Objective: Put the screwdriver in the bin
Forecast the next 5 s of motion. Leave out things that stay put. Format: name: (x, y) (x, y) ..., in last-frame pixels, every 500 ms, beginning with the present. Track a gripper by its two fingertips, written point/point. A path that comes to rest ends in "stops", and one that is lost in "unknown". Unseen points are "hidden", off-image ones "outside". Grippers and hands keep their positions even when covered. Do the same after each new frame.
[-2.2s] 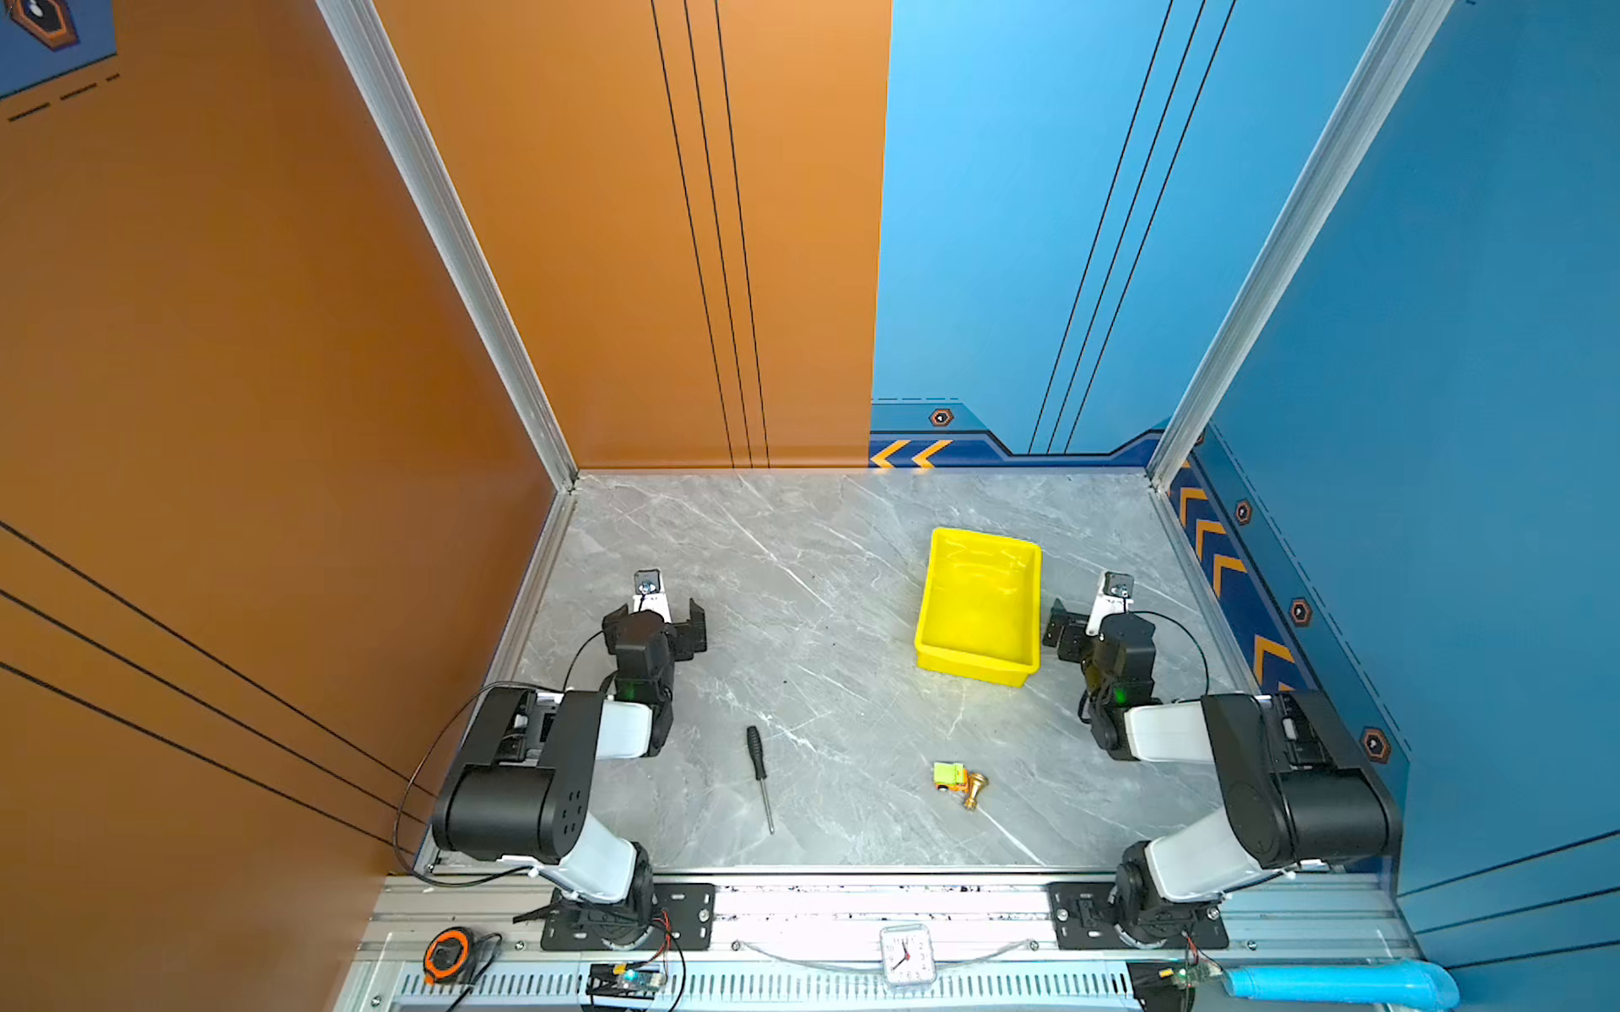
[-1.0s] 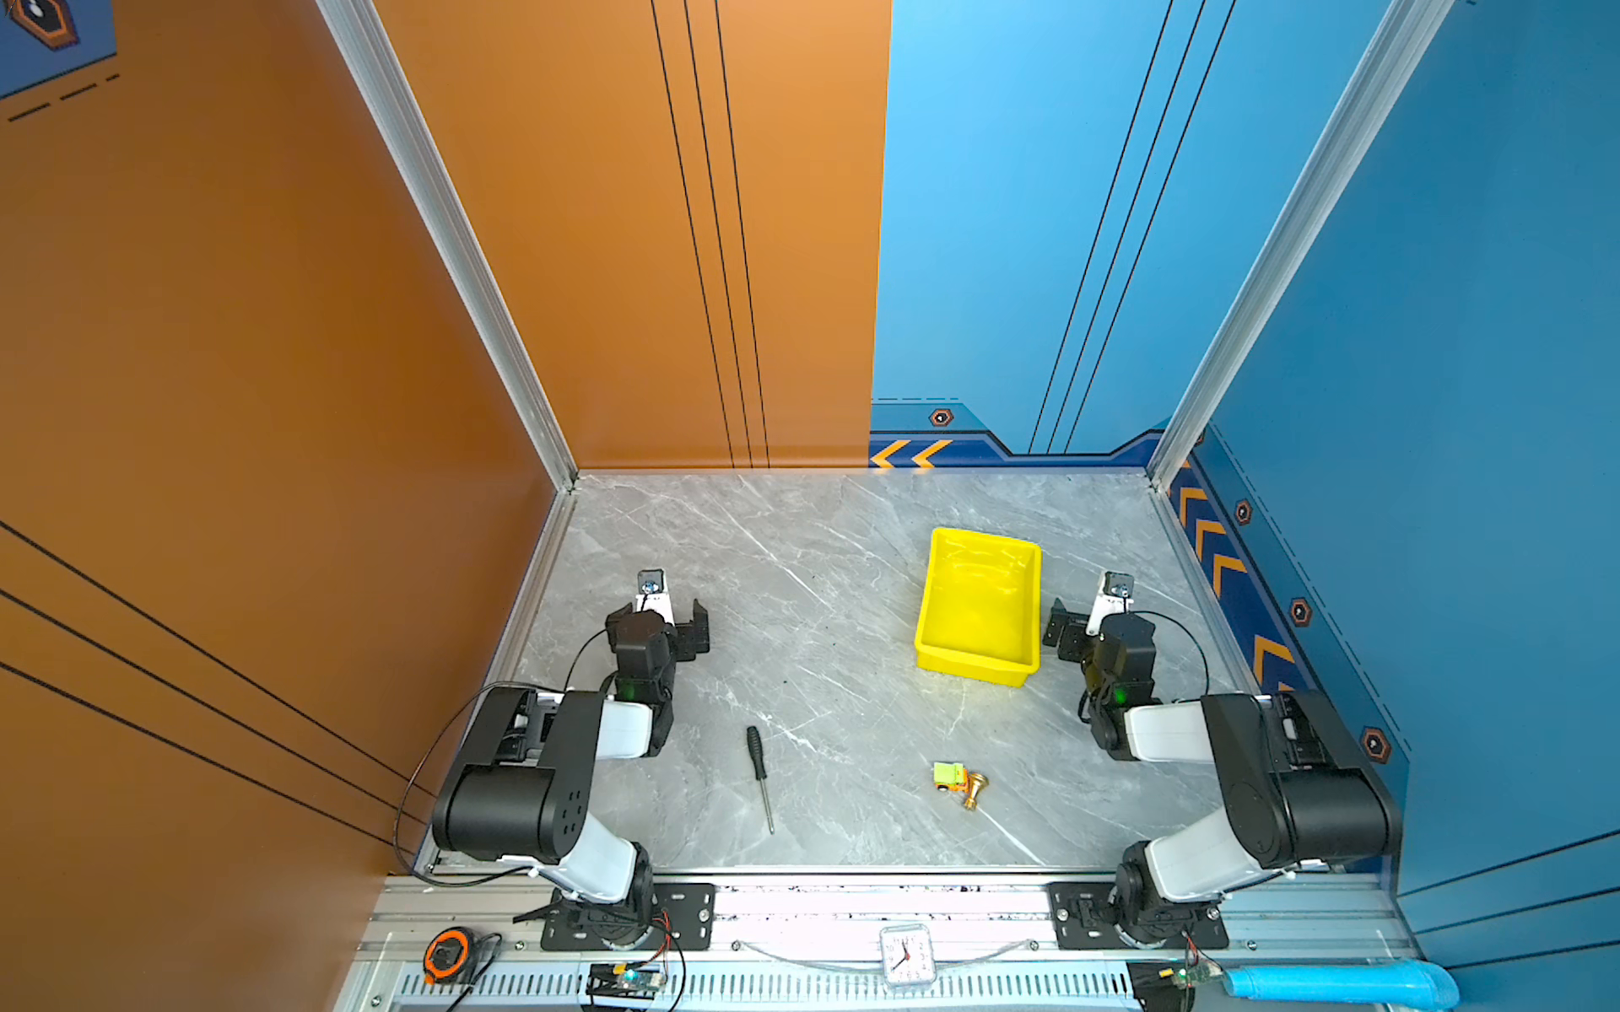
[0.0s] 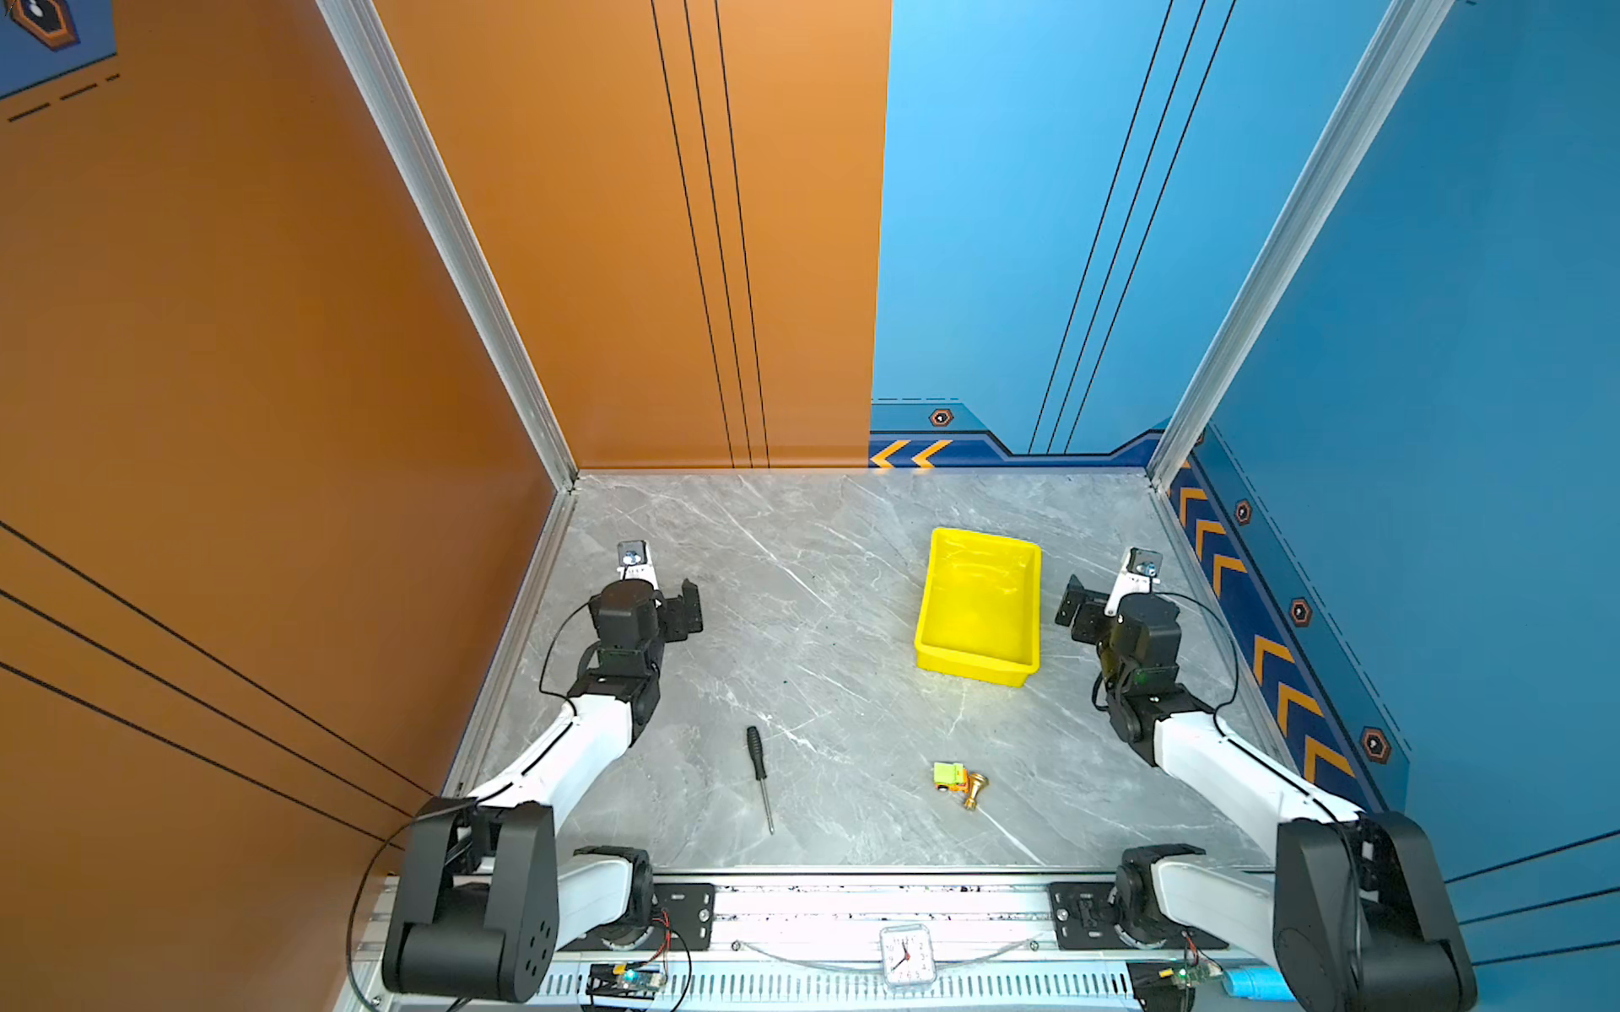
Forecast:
black-handled screwdriver: (759, 772) (759, 772) (759, 772) (759, 772) (759, 765) (759, 756) (773, 734) (808, 692) (844, 653) (885, 629) (926, 606)
robot's left gripper: (623, 591)/(687, 584) (652, 650)/(717, 632) (692, 718)/(757, 710) (721, 742)/(773, 737) (739, 748)/(770, 744) (752, 739)/(763, 737) (769, 676)/(781, 674) (818, 621)/(829, 619) (829, 617)/(840, 614) (830, 616)/(841, 613) (803, 624)/(858, 608)
robot's right gripper: (1073, 579)/(1141, 593) (1015, 578)/(1084, 591) (966, 624)/(1035, 629) (965, 627)/(1034, 631) (969, 625)/(1038, 630) (972, 628)/(1041, 634) (944, 641)/(1006, 653) (841, 644)/(888, 652) (812, 643)/(837, 647) (821, 643)/(826, 644) (850, 637)/(856, 638)

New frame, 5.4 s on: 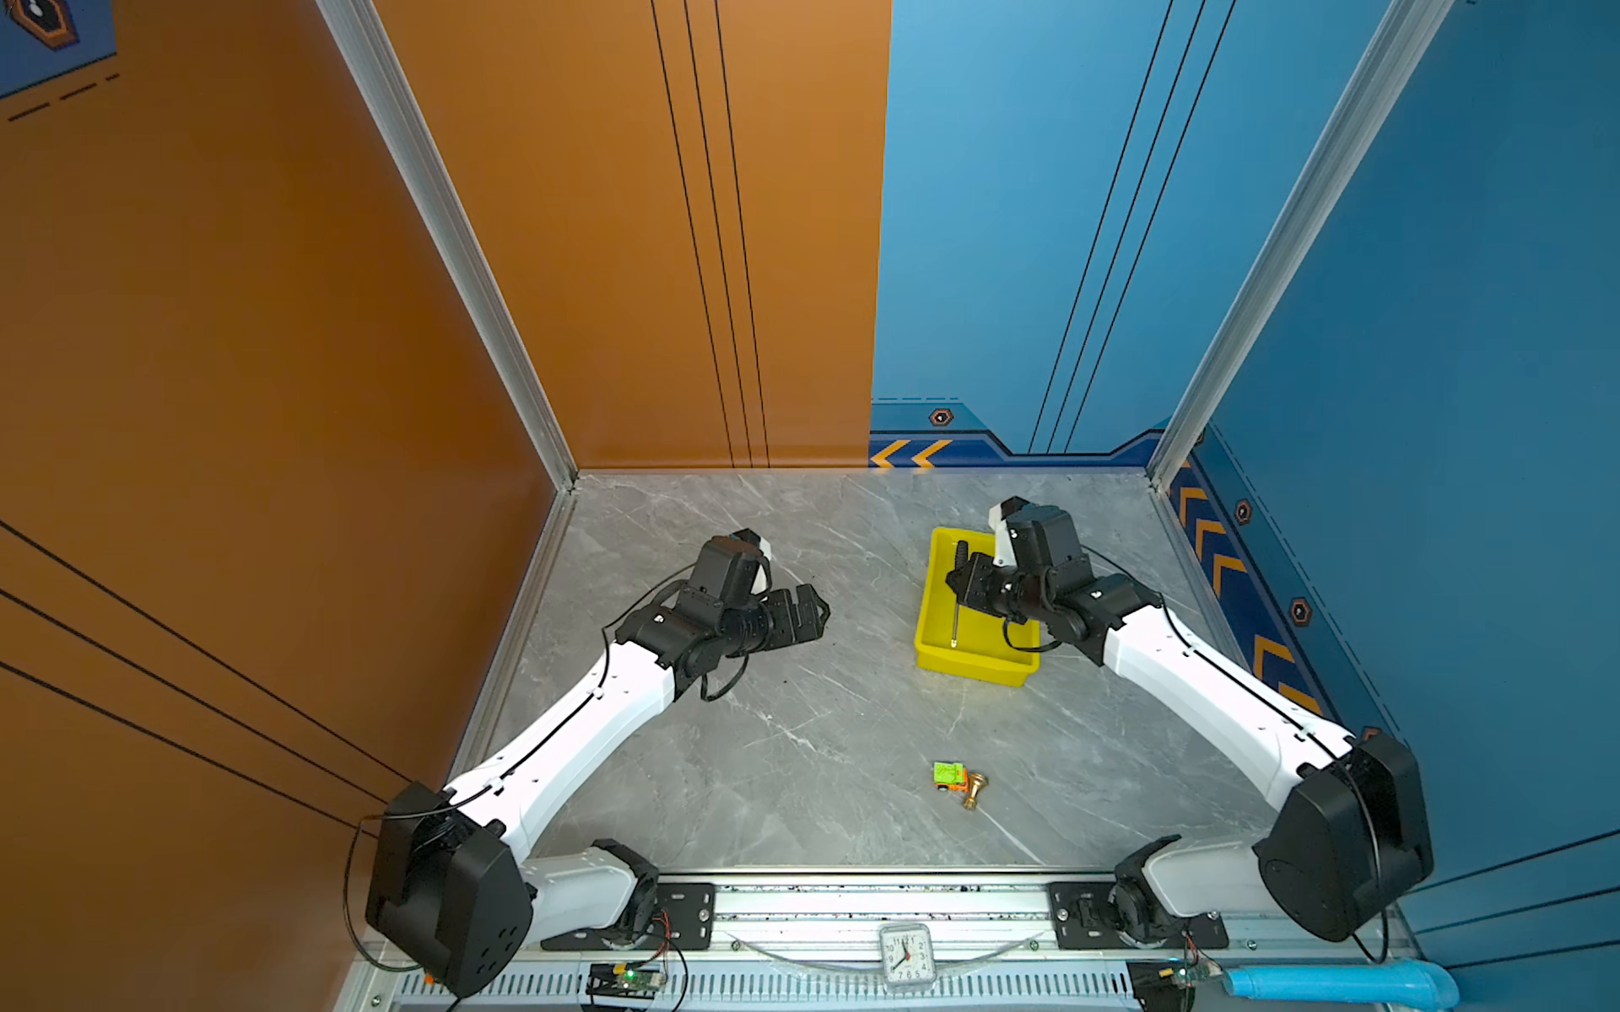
black-handled screwdriver: (959, 587) (999, 562) (983, 575) (971, 594) (967, 603) stops
robot's left gripper: (770, 625)/(827, 611) (746, 624)/(808, 622) (750, 643)/(812, 646) (755, 647)/(816, 650) (755, 648)/(816, 653) (747, 660)/(809, 664) (741, 654)/(802, 658) (686, 636)/(751, 632) (628, 638)/(696, 633) (614, 654)/(684, 651) (609, 652)/(676, 646)
robot's right gripper: (949, 579)/(956, 582) (1000, 556)/(1008, 558) (974, 569)/(981, 570) (965, 588)/(972, 589) (964, 605)/(971, 607) (955, 602)/(974, 605) (944, 588)/(981, 592) (976, 550)/(1028, 552) (1077, 614)/(1153, 629) (1127, 641)/(1199, 673) (1105, 652)/(1176, 672)

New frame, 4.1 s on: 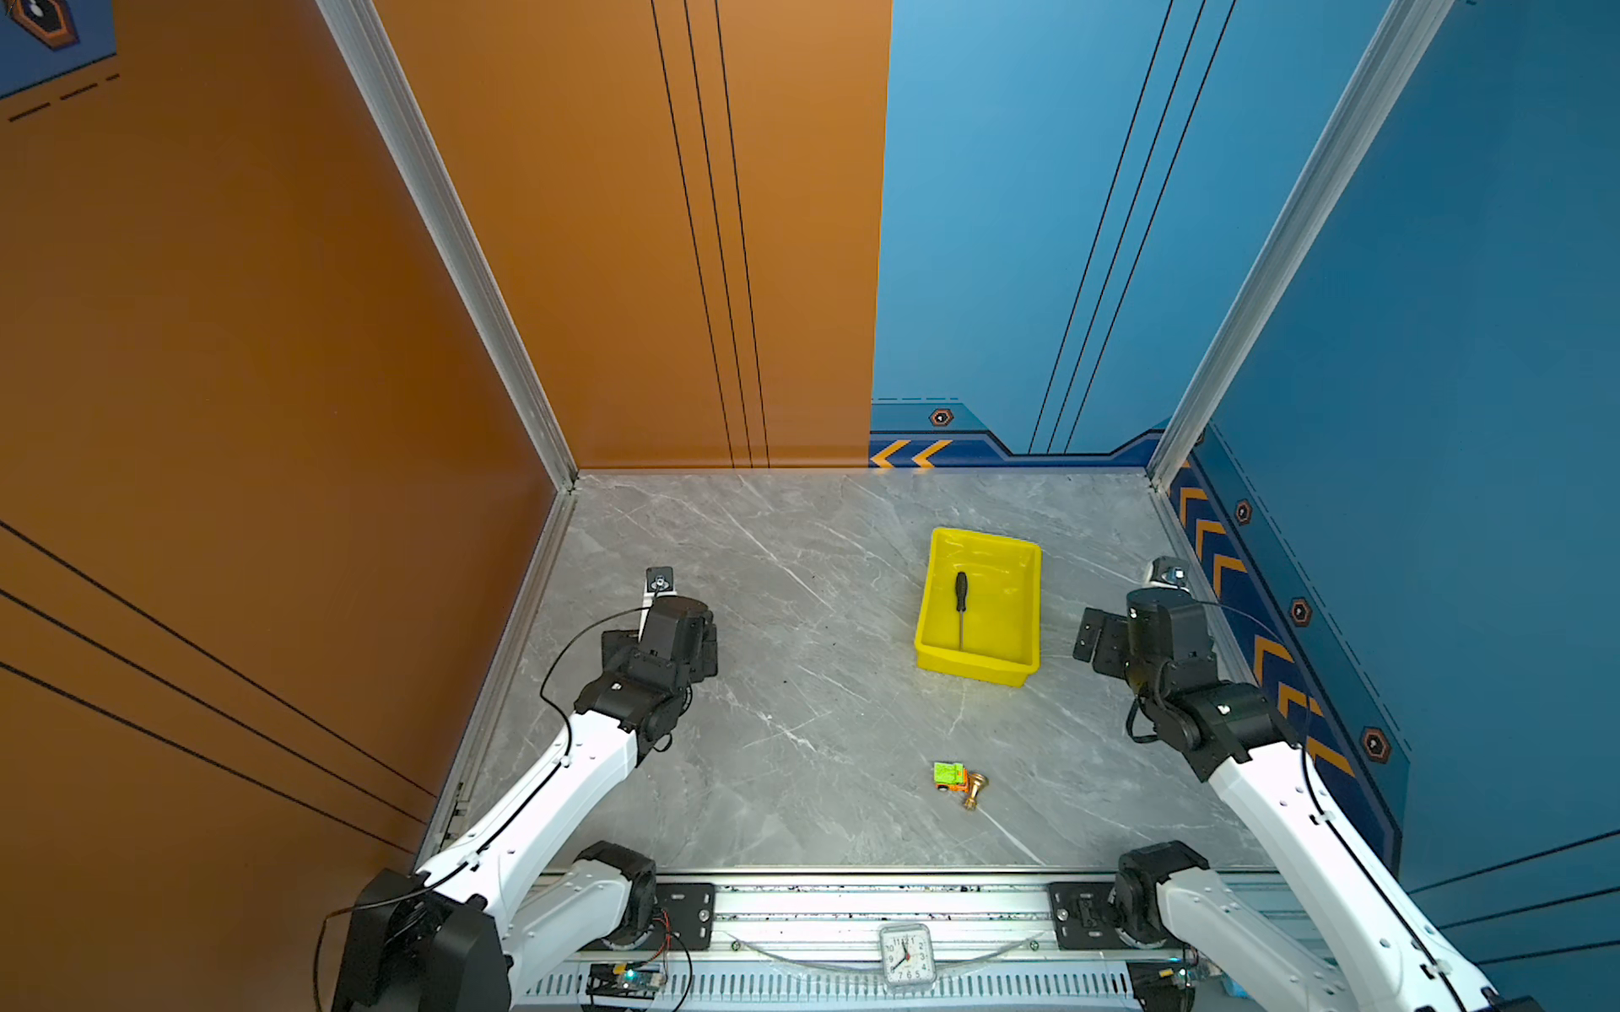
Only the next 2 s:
robot's right gripper: (1090, 618)/(1167, 637) (1122, 648)/(1192, 680) (1102, 651)/(1173, 670) (1076, 641)/(1144, 654) (1053, 602)/(1118, 609)

